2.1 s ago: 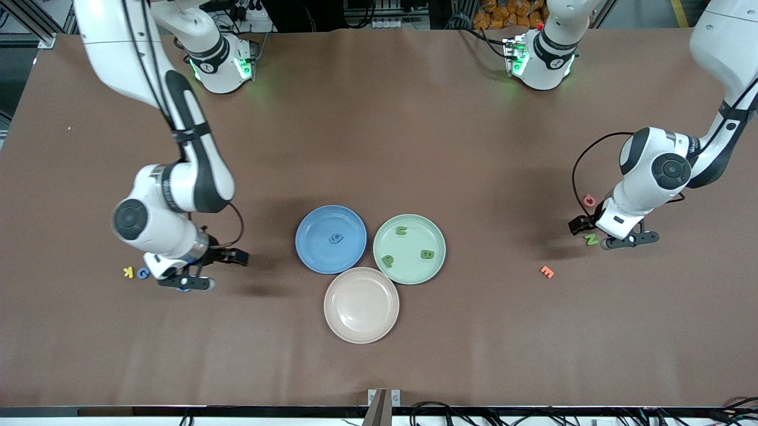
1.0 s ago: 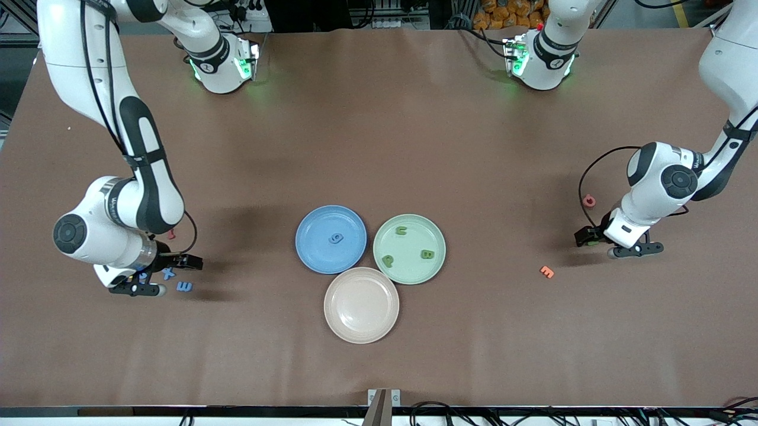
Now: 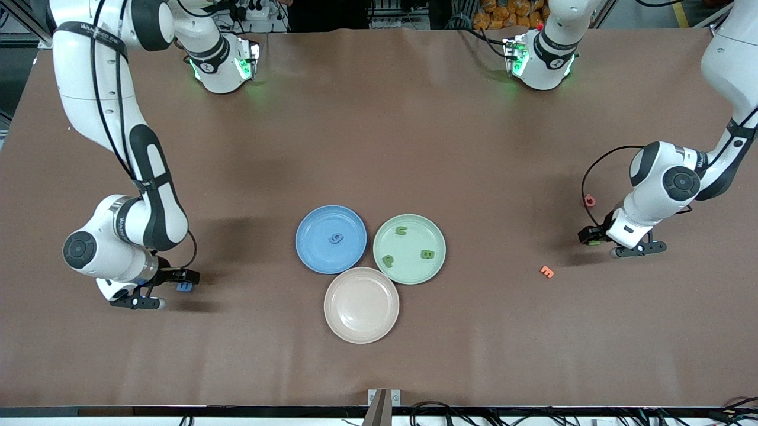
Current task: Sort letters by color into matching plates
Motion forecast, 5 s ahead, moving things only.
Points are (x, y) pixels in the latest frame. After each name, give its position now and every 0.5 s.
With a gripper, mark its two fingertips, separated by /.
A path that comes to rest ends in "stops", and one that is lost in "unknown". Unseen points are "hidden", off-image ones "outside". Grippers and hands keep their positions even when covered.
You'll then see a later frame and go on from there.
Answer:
green letter N: (593, 239) (596, 240) (592, 241) (576, 245) (533, 242) (483, 238) (433, 233) (421, 234) stops
robot's left gripper: (585, 243)/(608, 240) (590, 243)/(603, 240) (586, 244)/(597, 242) (573, 248)/(583, 245) (515, 250)/(525, 245) (475, 244)/(485, 239) (433, 237)/(443, 231) (413, 235)/(426, 227) (419, 247)/(446, 230) (464, 255)/(499, 242) (503, 248)/(541, 238)
robot's right gripper: (167, 278)/(197, 280) (167, 280)/(197, 282) (169, 282)/(198, 285) (172, 285)/(200, 287) (172, 285)/(198, 288) (173, 285)/(197, 288) (173, 285)/(197, 288) (175, 286)/(195, 287) (177, 286)/(194, 287) stops

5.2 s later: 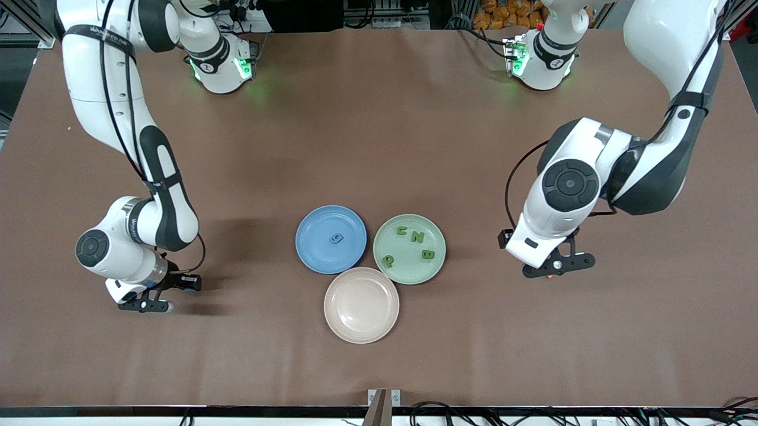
blue letter E: (187, 286) (230, 272) (274, 257) (317, 243) stops
robot's left gripper: (512, 245)/(552, 237) (569, 227)/(614, 224) (619, 184)/(665, 182) (634, 164)/(680, 161) (654, 172)/(704, 169) (650, 170)/(698, 168) (645, 164)/(693, 163) stops
robot's right gripper: (185, 287)/(198, 287) (205, 284)/(218, 285) (266, 265)/(280, 267) (309, 243)/(322, 245) (304, 239)/(333, 241) (261, 258)/(292, 263) (204, 279)/(236, 271) (170, 280)/(201, 268) (148, 278)/(178, 265) stops

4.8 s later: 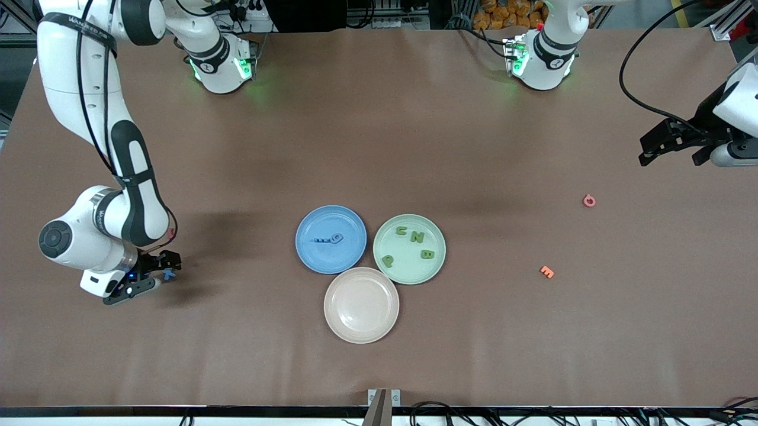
blue letter X: (168, 273) (168, 273) (168, 273) (170, 274) (173, 276) (189, 275) (226, 266) (278, 250) (316, 238) (332, 234) (330, 240)
robot's right gripper: (149, 279)/(178, 267) (156, 277)/(180, 268) (160, 277)/(177, 270) (162, 276)/(174, 271) (166, 276)/(176, 272) (184, 274)/(193, 272) (219, 267)/(229, 266) (271, 252)/(280, 252) (309, 237)/(318, 238) (328, 232)/(337, 232) (320, 235)/(338, 236)

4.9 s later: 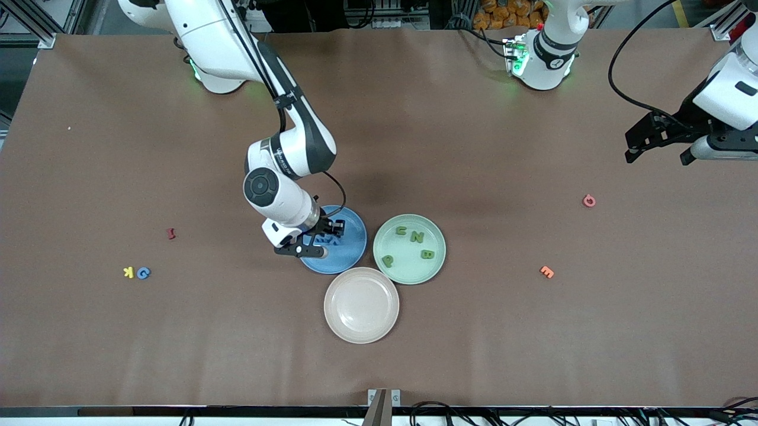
robot's right gripper: (325, 233)/(339, 234) (291, 248)/(321, 250) (221, 269)/(249, 277) (174, 270)/(196, 285) (149, 260)/(168, 278) (129, 252)/(146, 272) (133, 251)/(150, 271) (131, 252)/(147, 274) (134, 253)/(149, 276) (138, 257)/(153, 279) (139, 261)/(152, 280)

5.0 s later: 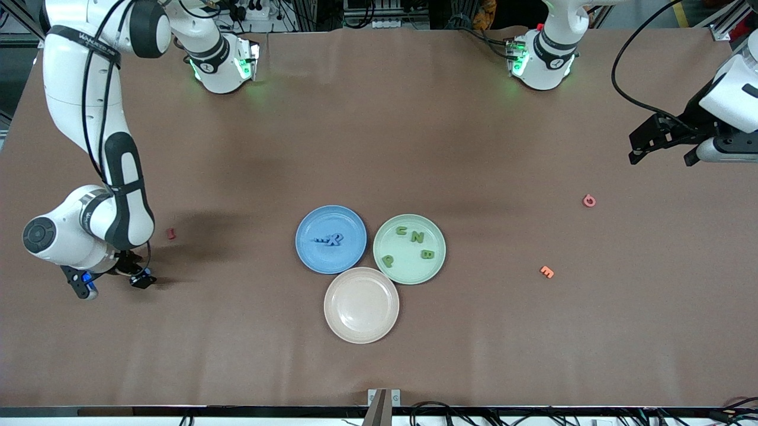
round blue letter G: (143, 273) (143, 273) (143, 273) (147, 276) (162, 281) (192, 287) (246, 283) (295, 267) (340, 245) (347, 256) (347, 257)
robot's right gripper: (139, 261)/(152, 280) (139, 265)/(148, 279) (139, 268)/(147, 278) (143, 273)/(150, 281) (156, 278)/(164, 285) (183, 288)/(194, 292) (239, 286)/(250, 288) (285, 269)/(296, 270) (326, 244)/(338, 244) (310, 247)/(340, 246) (244, 279)/(278, 275)

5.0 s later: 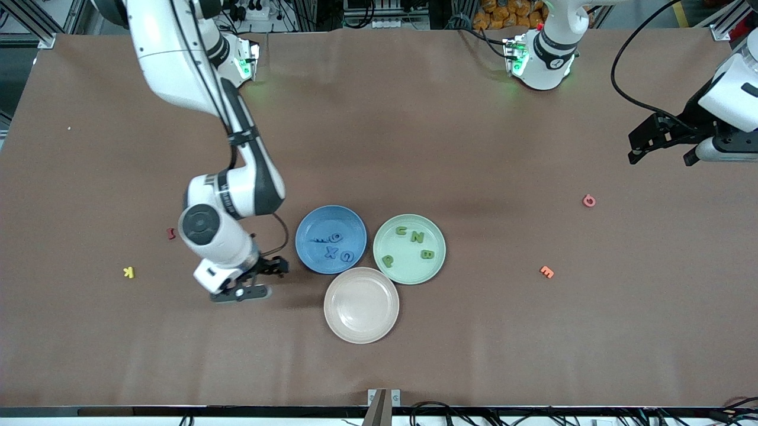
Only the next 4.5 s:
robot's right gripper: (246, 279)/(280, 275) (171, 289)/(207, 283) (121, 272)/(162, 263) (80, 220)/(126, 210) (51, 189)/(101, 183) (38, 176)/(88, 173) (43, 176)/(92, 175) stops

